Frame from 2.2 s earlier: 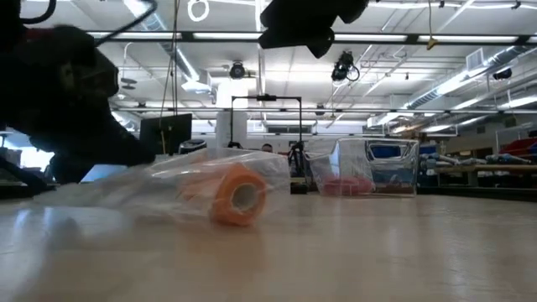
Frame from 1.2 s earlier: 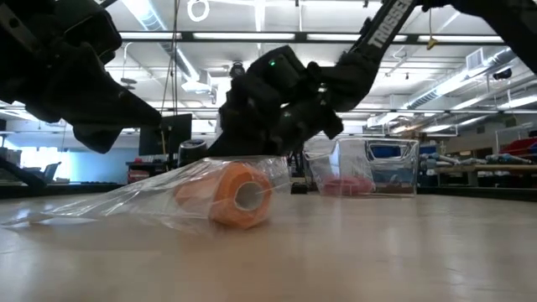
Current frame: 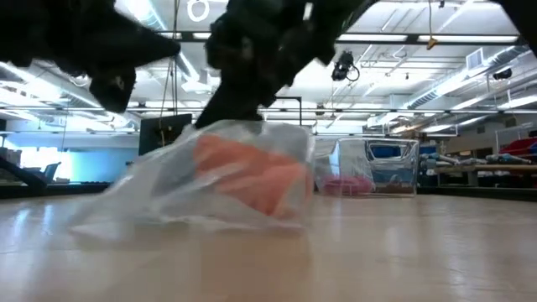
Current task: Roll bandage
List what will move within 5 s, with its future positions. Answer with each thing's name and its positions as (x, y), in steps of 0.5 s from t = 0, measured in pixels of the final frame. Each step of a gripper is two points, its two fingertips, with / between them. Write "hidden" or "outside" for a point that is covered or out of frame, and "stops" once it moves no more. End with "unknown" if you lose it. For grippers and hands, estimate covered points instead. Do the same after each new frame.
orange bandage roll: (253, 176) (275, 119) (276, 71) (289, 18) (296, 4) (290, 5) (279, 3) (254, 38) (233, 106) (243, 138) (249, 163)
clear zipper bag: (214, 180) (254, 101) (268, 48) (288, 10) (296, 2) (290, 3) (279, 2) (261, 27) (248, 77) (257, 101) (261, 121)
robot's left gripper: (178, 52)/(178, 50) (181, 38)/(177, 21) (180, 84)/(178, 68) (192, 27)/outside outside outside outside outside (219, 32)/(219, 32) (220, 63)/(220, 63) (227, 60)/(227, 60)
robot's right gripper: (194, 130)/(194, 130) (246, 16)/(246, 17) outside outside outside outside outside outside outside (231, 12)/(235, 27) (219, 16)/(221, 27)

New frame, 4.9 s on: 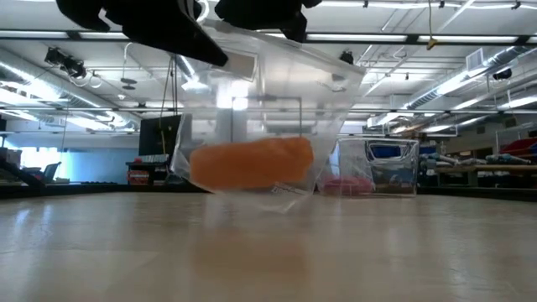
orange bandage roll: (251, 164) (239, 163) (234, 160) (235, 162) (239, 164) (251, 166) (253, 163) (246, 157) (241, 155) (256, 155) (262, 152)
clear zipper bag: (263, 120) (253, 123) (237, 126) (238, 125) (242, 120) (256, 117) (258, 114) (253, 112) (249, 111) (260, 107) (264, 105)
robot's left gripper: (224, 61)/(224, 61) (228, 59)/(228, 59) (229, 59)/(229, 59) (228, 58)/(228, 58) (228, 58)/(228, 58) (228, 57)/(228, 57) (230, 53)/(230, 53) (233, 48)/(232, 48) (234, 46)/(234, 46) (235, 44)/(235, 44) (237, 41)/(237, 41)
robot's right gripper: (218, 13)/(222, 27) (223, 31)/(224, 34) (240, 49)/(240, 52) (249, 51)/(249, 54) (276, 53)/(276, 57) (284, 41)/(284, 46) (270, 32)/(269, 43) (271, 38)/(271, 41) (278, 34)/(278, 38) (272, 29)/(271, 42) (269, 39)/(269, 41)

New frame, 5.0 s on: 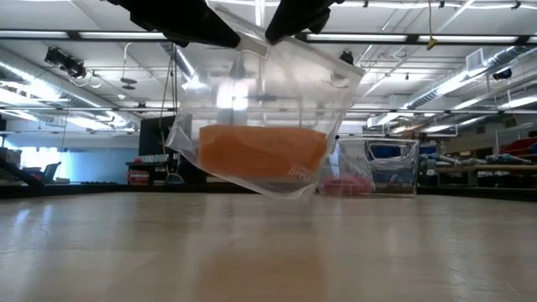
orange bandage roll: (262, 152) (246, 154) (251, 155) (256, 156) (256, 155) (259, 150) (265, 139) (298, 128) (339, 106) (350, 116) (350, 151)
clear zipper bag: (264, 105) (260, 107) (266, 107) (272, 107) (272, 102) (282, 96) (285, 89) (299, 85) (334, 77) (342, 98) (344, 142)
robot's left gripper: (237, 41)/(237, 41) (237, 43)/(237, 43) (237, 43)/(237, 43) (236, 42)/(236, 42) (236, 41)/(236, 41) (241, 29)/(241, 29) (246, 22)/(246, 22) (242, 35)/(242, 32) (237, 58)/(235, 49) (227, 77)/(221, 66) (219, 95)/(213, 84)
robot's right gripper: (269, 39)/(269, 41) (292, 48)/(292, 50) (330, 69)/(329, 70) (361, 71)/(359, 73) (383, 71)/(375, 79) outside/(319, 22) (294, 14)/(293, 35) (320, 46)/(320, 46) (344, 33)/(343, 33) (329, 66)/(329, 66) (338, 123)/(338, 123)

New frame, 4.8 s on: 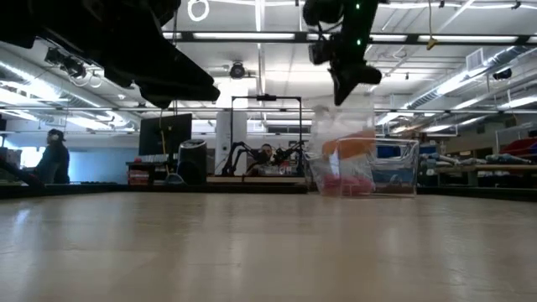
orange bandage roll: (349, 146) (352, 159) (353, 160) (358, 160) (357, 178) stops
clear zipper bag: (342, 134) (347, 154) (347, 153) (350, 146) (347, 158) stops
robot's left gripper: (218, 94)/(211, 83) (222, 96)/(217, 85) (227, 98)/(223, 88) (229, 98)/(226, 87) (233, 96)/(230, 86) (241, 94)/(239, 85) outside outside (150, 25)/(149, 25) (136, 51)/(136, 51) (143, 77)/(142, 77)
robot's right gripper: (335, 104)/(335, 104) (344, 134)/(344, 134) (346, 127)/(346, 127) (349, 118)/(349, 118) (342, 133)/(342, 133) (340, 132)/(339, 130) (336, 108)/(335, 108) (319, 76)/(319, 76) (362, 73)/(362, 73) (397, 63)/(397, 63) (416, 74)/(416, 74)

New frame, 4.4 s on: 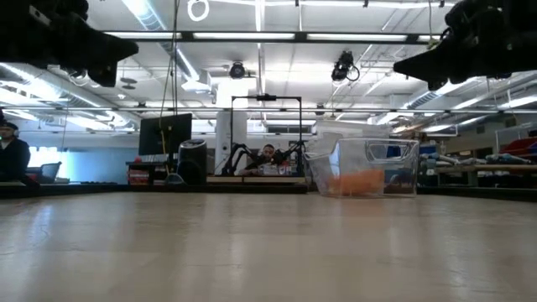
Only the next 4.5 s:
robot's left gripper: (136, 48)/(136, 48) (141, 74)/(141, 74) (143, 83)/(143, 83) (147, 91)/(147, 90) (146, 89)/(146, 89) (147, 79)/(147, 79) (147, 63)/(147, 63) stops
robot's right gripper: (392, 66)/(392, 66) (416, 69)/(416, 69) (415, 82)/(415, 82) (409, 98)/(409, 98) (413, 82)/(413, 82) (412, 93)/(413, 93) stops

